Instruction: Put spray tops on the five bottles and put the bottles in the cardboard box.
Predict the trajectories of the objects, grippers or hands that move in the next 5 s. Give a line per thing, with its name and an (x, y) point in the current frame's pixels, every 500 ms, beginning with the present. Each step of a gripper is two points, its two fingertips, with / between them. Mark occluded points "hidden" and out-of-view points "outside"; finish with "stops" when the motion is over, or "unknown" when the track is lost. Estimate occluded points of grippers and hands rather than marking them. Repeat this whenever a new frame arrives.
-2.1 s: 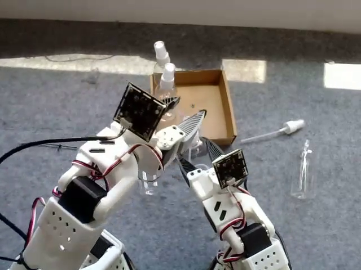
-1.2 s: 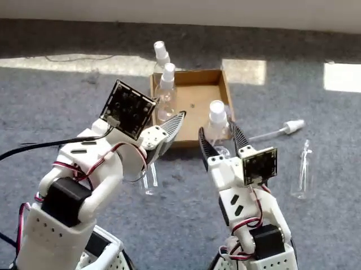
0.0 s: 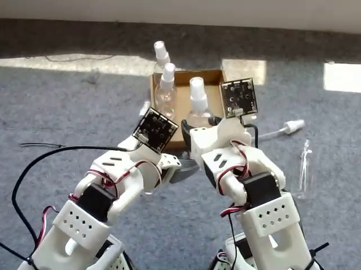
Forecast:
clear spray bottle with white top: (198, 119) (200, 125) (197, 121) (269, 117) (189, 99) (172, 108) (165, 111) (167, 117) (168, 114) stops
left gripper: (168, 148)/(200, 166) (168, 148)/(200, 166) (139, 134)/(173, 146) (110, 129)/(148, 136) (56, 157)/(91, 156) (61, 158)/(95, 159) (63, 159)/(97, 160) (66, 159)/(99, 160) stops
right gripper: (183, 121)/(213, 119) (184, 124)/(214, 121) (182, 122)/(212, 118) (254, 112)/(284, 115) (169, 94)/(199, 86) (154, 103)/(181, 93) (148, 106)/(174, 97) (149, 110)/(176, 103) (152, 109)/(176, 101) stops

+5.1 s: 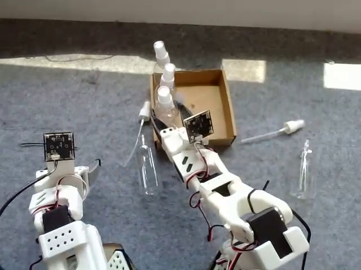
clear spray bottle with white top: (168, 114) (169, 113) (168, 113) (168, 114) (170, 118) stops
right gripper: (151, 109)/(175, 101) (153, 108)/(178, 99) (153, 108)/(177, 99) (153, 109)/(178, 100) (153, 110)/(181, 100) (153, 109)/(180, 98) (183, 107)/(209, 99) (231, 105)/(259, 103) (280, 103)/(309, 107) (287, 129)/(313, 134) (283, 120)/(308, 129)

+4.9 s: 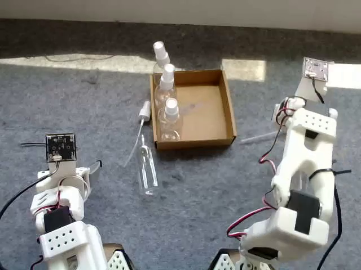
white spray top with tube: (281, 130) (281, 130) (281, 130) (281, 130) (276, 128) hidden hidden hidden hidden (210, 198) (210, 198)
right gripper: (284, 121)/(309, 129) (283, 114)/(303, 130) (285, 115)/(303, 133) (282, 119)/(297, 134) (284, 116)/(292, 127) (256, 140)/(266, 145) (229, 163)/(240, 163) (202, 186)/(214, 181) (243, 165)/(264, 165) (278, 147)/(308, 152) (281, 153)/(312, 157)

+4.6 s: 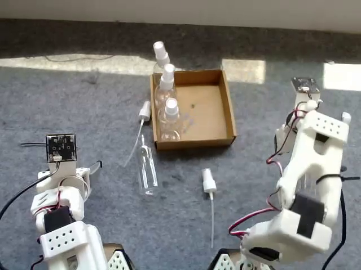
white spray top with tube: (210, 198) (210, 198) (210, 198) (210, 198) (210, 198) (210, 198) (210, 198) (210, 198) (210, 198) (206, 198) (186, 196)
left gripper: (68, 160)/(102, 162) (68, 161)/(102, 163) (68, 161)/(102, 163) (68, 161)/(102, 163) (74, 161)/(107, 164) (104, 161)/(136, 173) (144, 165)/(175, 184) (185, 159)/(215, 174) (191, 169)/(220, 179) (191, 171)/(216, 177) (186, 172)/(197, 176)
right gripper: (279, 147)/(309, 152) (281, 154)/(313, 159) (284, 159)/(315, 163) (286, 155)/(315, 160) (288, 147)/(314, 153) (290, 134)/(316, 139) (280, 155)/(307, 160) (292, 156)/(317, 161) stops

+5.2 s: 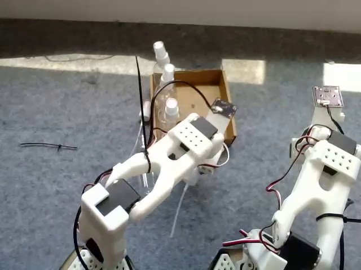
white spray top with tube: (185, 190) (186, 159) (137, 93) (175, 72) (201, 64) (206, 91) (216, 113) (226, 94) (222, 51) (214, 42) (213, 47)
clear plastic bottle: hidden hidden (249, 111) (222, 125) (205, 136) (209, 136) (218, 136) (227, 115) (222, 77) (213, 67) (211, 70)
left gripper: (187, 169)/(198, 174) (187, 135)/(200, 141) (136, 70)/(157, 78) (171, 36)/(193, 43) (196, 23)/(217, 30) (201, 51)/(224, 60) (187, 72)/(215, 84) (128, 98)/(161, 106) (77, 129)/(112, 129) stops
right gripper: (294, 155)/(319, 160) (291, 130)/(317, 135) (234, 94)/(263, 96) (206, 112)/(233, 107) (189, 125)/(214, 116) (193, 127)/(217, 117) (202, 124)/(227, 116) (212, 98)/(239, 94) (209, 61)/(235, 58) (202, 52)/(227, 51) (200, 54)/(225, 53)

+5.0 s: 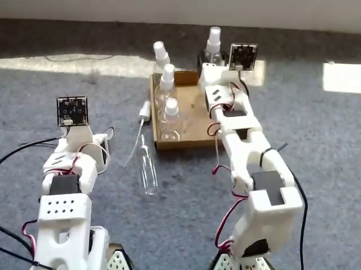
clear spray bottle with white top: (170, 121) (170, 121) (170, 121) (170, 121) (170, 121) (170, 121) (170, 121) hidden (182, 121) stops
white spray top with tube: (213, 47) (213, 51) (213, 55) (212, 63) (211, 71) hidden hidden (210, 73) (211, 70) hidden hidden
clear plastic bottle: (211, 70) (212, 74) (212, 77) (211, 83) (209, 88) stops
left gripper: (79, 128)/(113, 129) (79, 128)/(113, 129) (82, 130)/(116, 132) (82, 130)/(116, 132) (82, 130)/(116, 132) (82, 130)/(116, 132) (82, 130)/(116, 132) (35, 135)/(67, 130) outside outside (5, 168)/(36, 160)
right gripper: (200, 54)/(225, 53) (200, 56)/(226, 55) (201, 60)/(226, 58) (201, 62)/(227, 61) (201, 64)/(227, 64) (204, 46)/(231, 46) (208, 23)/(238, 23) (141, 115)/(167, 104) (132, 153)/(155, 139) (157, 133)/(184, 124) (179, 110)/(211, 105)

